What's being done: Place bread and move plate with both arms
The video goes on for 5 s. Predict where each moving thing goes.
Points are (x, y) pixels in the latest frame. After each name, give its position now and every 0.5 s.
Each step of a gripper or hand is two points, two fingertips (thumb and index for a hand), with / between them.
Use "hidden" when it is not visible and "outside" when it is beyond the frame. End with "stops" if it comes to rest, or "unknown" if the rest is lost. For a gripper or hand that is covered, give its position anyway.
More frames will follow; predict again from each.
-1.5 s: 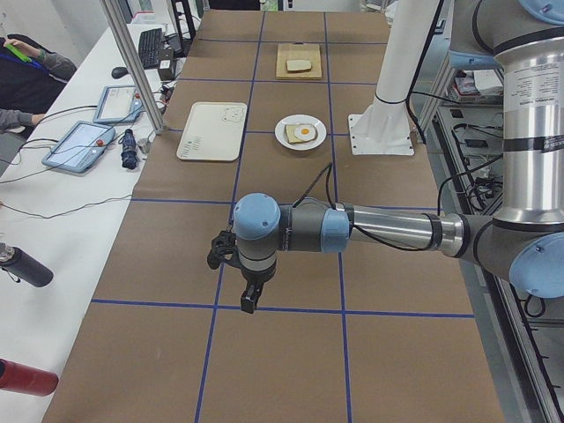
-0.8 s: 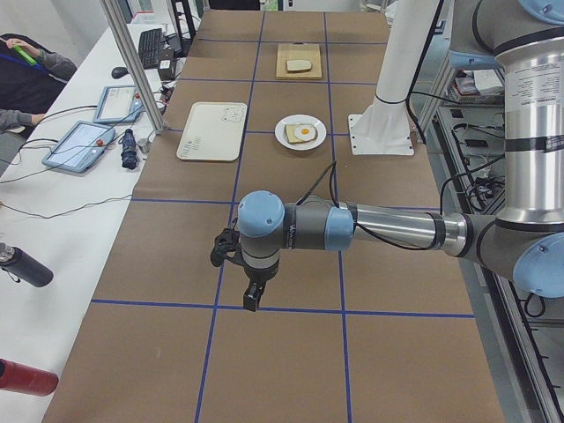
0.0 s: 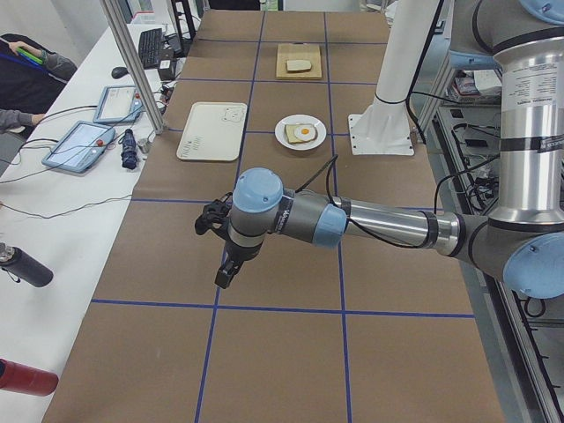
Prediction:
robot's left gripper: (226, 284)/(246, 257) (216, 279)/(236, 253) (211, 273)/(231, 247) stops
robot's right gripper: (281, 2)/outside outside (276, 3)/outside (278, 18)/(276, 15) (287, 38)/(287, 33) (296, 55)/(297, 50) (300, 62)/(301, 57) (304, 63)/(304, 59) (307, 65)/(307, 61) stops

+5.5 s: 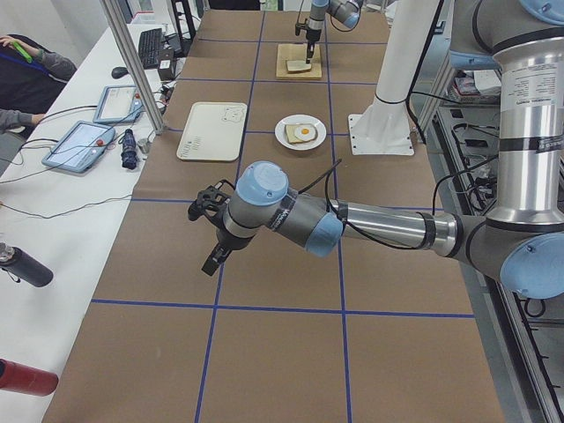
plain bread slice: (299, 65) (299, 65) (300, 64) (298, 59) (287, 55) (273, 54) (282, 82) (290, 109) (296, 121) (300, 129) (300, 129)
human hand on the right: (6, 40)/(1, 42) (7, 41)/(2, 43) (8, 42)/(2, 45) (9, 41)/(5, 44) (11, 41)/(6, 43) (13, 40)/(7, 42) (20, 35)/(14, 36) (28, 30)/(21, 30) (36, 27)/(28, 27) (42, 25)/(34, 25) (42, 24)/(35, 25)
robot's right gripper: (308, 66)/(308, 65) (308, 65)/(308, 65) (308, 61)/(308, 60) (307, 49)/(307, 49) (298, 39)/(298, 39) (282, 43)/(282, 43) (280, 64)/(280, 64) (299, 98)/(299, 98) (308, 116)/(308, 116) (308, 118)/(308, 118) (304, 113)/(302, 114)

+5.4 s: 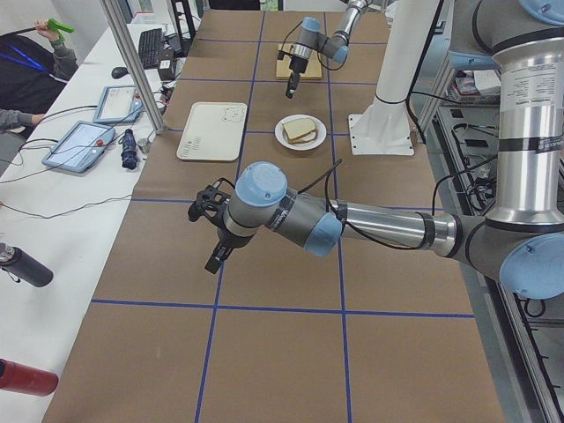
robot's left gripper: (212, 266)/(231, 240) (212, 229)/(231, 205) (229, 186)/(240, 162) (249, 164)/(254, 140) (264, 157)/(268, 133) (287, 156)/(290, 135) (304, 152)/(305, 138) (308, 152)/(308, 144) (311, 151)/(311, 143) (312, 148)/(312, 143) (313, 146)/(313, 144)
robot's right gripper: (288, 99)/(286, 97) (261, 69)/(262, 63) (260, 37)/(258, 29) (277, 18)/(275, 11) (294, 15)/(292, 7) stops

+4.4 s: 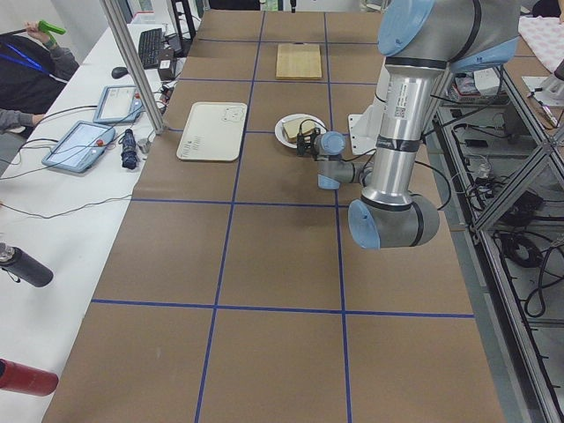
plain bread slice: (300, 128) (300, 121) (301, 115) (302, 109) (273, 109) (243, 109) (221, 112) (208, 116) stops
white round plate: (300, 131) (300, 126) (299, 120) (298, 115) (271, 116) (242, 117) (221, 120) (208, 125) stops
bread slice with fried egg: (300, 132) (300, 127) (299, 121) (299, 116) (271, 117) (242, 118) (221, 121) (208, 125) stops
robot's left gripper: (312, 149)/(312, 142) (313, 146)/(312, 144) (313, 139)/(313, 138) (312, 125)/(311, 124) (296, 112)/(295, 111) (265, 116)/(264, 115) (235, 127)/(235, 126) (227, 127)/(226, 127) (229, 126)/(228, 125) (235, 127)/(229, 119) (243, 120)/(233, 103)

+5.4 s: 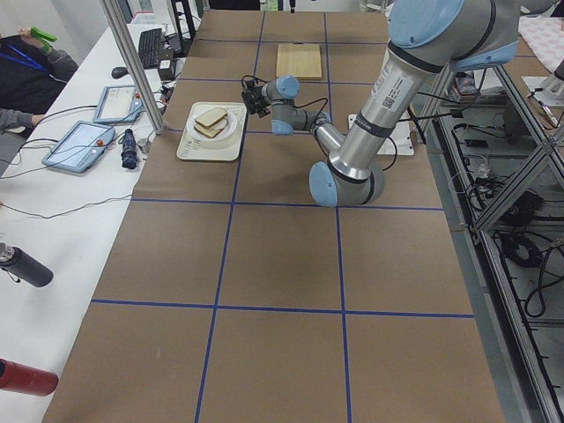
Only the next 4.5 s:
human hand on the right: (27, 32)/(19, 33) (30, 31)/(22, 31) (32, 30)/(24, 30) (34, 30)/(26, 30) (34, 31)/(26, 31) (33, 33)/(26, 33) (31, 38)/(24, 39) (28, 44)/(22, 45) (26, 49)/(19, 51) (26, 57)/(20, 60)
human hand on the left: (42, 117)/(47, 115) (42, 117)/(47, 115) (42, 117)/(47, 115) (42, 117)/(47, 115) (42, 117)/(47, 115) (42, 117)/(47, 115) (37, 104)/(45, 104) (32, 92)/(43, 93) (27, 80)/(41, 82) (26, 76)/(37, 77)
robot's left gripper: (254, 112)/(247, 92) (263, 122)/(265, 104) (245, 144)/(256, 132) (218, 183)/(235, 171) (218, 238)/(232, 219) (240, 275)/(249, 249) (262, 301)/(266, 271) (268, 305)/(270, 274) stops

